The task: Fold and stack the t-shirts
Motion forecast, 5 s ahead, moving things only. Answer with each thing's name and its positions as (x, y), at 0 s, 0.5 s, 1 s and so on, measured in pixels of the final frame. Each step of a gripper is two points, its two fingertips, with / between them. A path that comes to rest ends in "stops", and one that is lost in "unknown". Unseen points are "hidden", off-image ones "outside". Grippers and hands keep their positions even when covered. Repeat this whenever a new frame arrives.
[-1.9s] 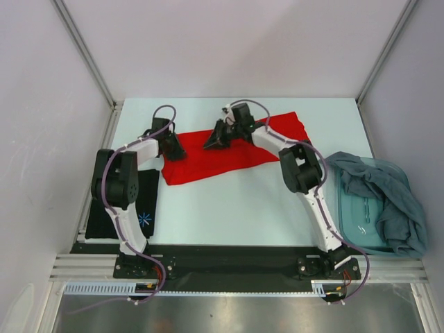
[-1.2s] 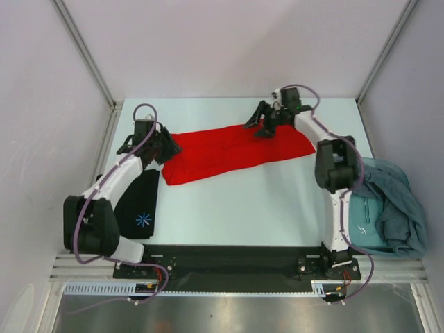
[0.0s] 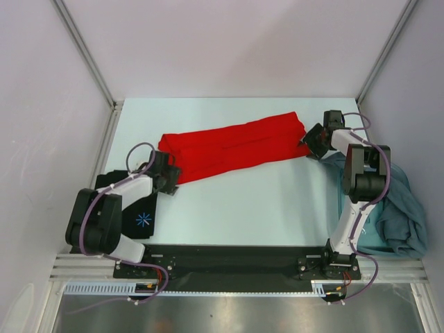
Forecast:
red t-shirt: (234, 147) (234, 149) (233, 151) (229, 161) (224, 170) (219, 180) (219, 180) (219, 180) (217, 177) (219, 172) (220, 171)
robot's left gripper: (177, 187)/(180, 174) (178, 173)/(180, 168) (179, 151)/(181, 147) (191, 121)/(193, 119) (201, 112)/(202, 111) (171, 95)/(181, 89) (182, 122)/(192, 117) (192, 127)/(198, 122) (202, 113)/(202, 113) (192, 118)/(200, 111) (180, 168)/(190, 163)
robot's right gripper: (299, 146)/(307, 156) (303, 154)/(303, 154) (284, 178)/(284, 178) (231, 226)/(231, 226) (196, 236)/(196, 236) (193, 217)/(204, 215) (239, 132)/(248, 136) (244, 129)/(249, 132) (247, 120)/(247, 120) (255, 109)/(260, 114) (258, 145)/(267, 151)

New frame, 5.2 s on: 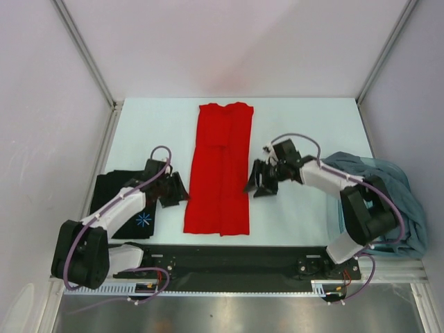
red t-shirt: (220, 171) (220, 171) (221, 171) (221, 171) (222, 171) (223, 172) (223, 169) (223, 158) (223, 148) stops
robot's left gripper: (179, 202)/(190, 198) (184, 216)/(192, 213) (186, 218)/(194, 213) (189, 226)/(196, 221) (187, 231)/(195, 225) (188, 234)/(197, 228) (194, 232)/(194, 232) (194, 185)/(194, 185) (193, 152)/(193, 152) (195, 149)/(196, 149) (188, 145)/(195, 142)
robot's right gripper: (244, 192)/(254, 196) (247, 225)/(255, 228) (241, 226)/(248, 228) (243, 227)/(247, 229) (248, 231)/(248, 231) (255, 232)/(255, 232) (255, 230)/(255, 230) (250, 176)/(250, 176) (250, 152)/(250, 152) (250, 148)/(250, 148) (256, 139)/(260, 143)

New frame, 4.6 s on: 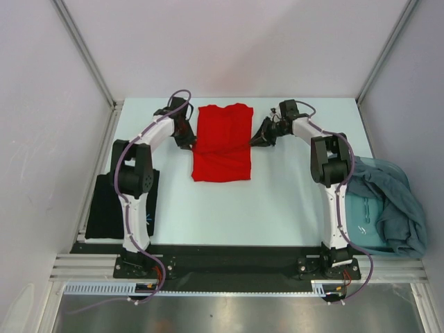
robot's left gripper: (191, 148)/(194, 147) (196, 148)/(202, 146) (206, 165)/(212, 163) (197, 177)/(203, 175) (197, 177)/(202, 175) (197, 164)/(202, 161) (208, 146)/(212, 143) (187, 154)/(197, 148) (182, 184)/(189, 173) (186, 186)/(190, 176) (191, 179)/(192, 176)
robot's right gripper: (250, 144)/(251, 145) (251, 146)/(255, 150) (240, 169)/(242, 170) (251, 174)/(253, 175) (239, 179)/(241, 181) (248, 160)/(250, 162) (241, 145)/(242, 147) (261, 143)/(268, 151) (239, 181)/(248, 191) (240, 176)/(244, 185) (241, 177)/(243, 182)

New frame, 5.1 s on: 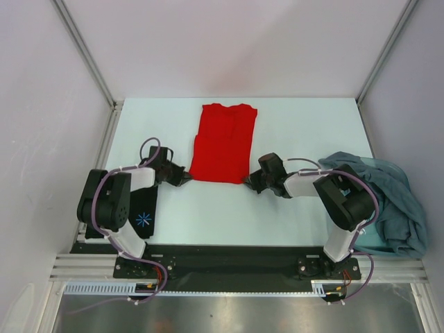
red t-shirt: (224, 145) (229, 168) (233, 176) (235, 171) (235, 162) (235, 160) stops
robot's left gripper: (192, 177)/(192, 177) (202, 208)/(202, 208) (200, 228)/(200, 228) (203, 163)/(203, 163) (207, 139)/(207, 139) (205, 138)/(206, 137) (207, 136)/(210, 134) (216, 141)/(218, 138) (210, 143)/(214, 140) (214, 170)/(216, 168) (192, 177)/(197, 175)
robot's right gripper: (244, 180)/(244, 180) (258, 202)/(258, 202) (267, 227)/(267, 227) (266, 169)/(266, 169) (262, 141)/(262, 141) (259, 137)/(262, 140) (262, 136)/(263, 137) (248, 138)/(249, 139) (267, 131)/(269, 134) (245, 166)/(246, 169) (280, 166)/(285, 171)

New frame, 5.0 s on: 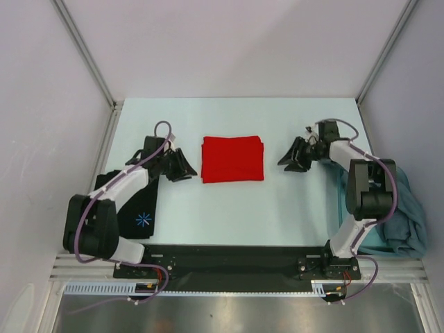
red t-shirt: (232, 159) (232, 159) (232, 159) (232, 159) (232, 160) (232, 160) (231, 160) (225, 160) (194, 158) (160, 150) (142, 146)
robot's left gripper: (191, 176)/(196, 174) (176, 182)/(181, 176) (163, 190)/(166, 182) (166, 188)/(172, 172) (186, 178)/(193, 162) (201, 166)/(209, 149) (207, 168)/(215, 151) (209, 150)/(209, 150) (182, 144)/(182, 144) (155, 122)/(155, 122) (132, 119)/(132, 119)
robot's right gripper: (278, 164)/(284, 169) (235, 185)/(248, 170) (221, 191)/(222, 178) (216, 178)/(216, 178) (216, 172)/(216, 172) (218, 172)/(218, 171) (221, 165)/(221, 165) (224, 181)/(227, 174) (239, 191)/(251, 174) stops

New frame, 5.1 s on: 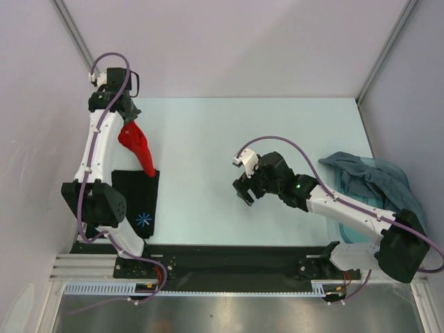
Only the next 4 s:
red t-shirt: (137, 145) (144, 141) (139, 151) (135, 161) (133, 167) (131, 173) (129, 183) (128, 195) (126, 199)
robot's left gripper: (128, 119)/(128, 119) (130, 117)/(130, 117) (121, 130)/(121, 130) (114, 143)/(114, 143) (107, 147)/(107, 147) (107, 160)/(107, 160) (104, 191)/(104, 191) (102, 212)/(105, 206) (115, 192)/(131, 172)
robot's right gripper: (238, 194)/(251, 178) (238, 196)/(250, 180) (238, 196)/(250, 180) (237, 198)/(249, 182) (236, 200)/(248, 184) (236, 200)/(248, 184) (235, 202)/(246, 185) (234, 203)/(245, 186) (231, 206)/(243, 190)

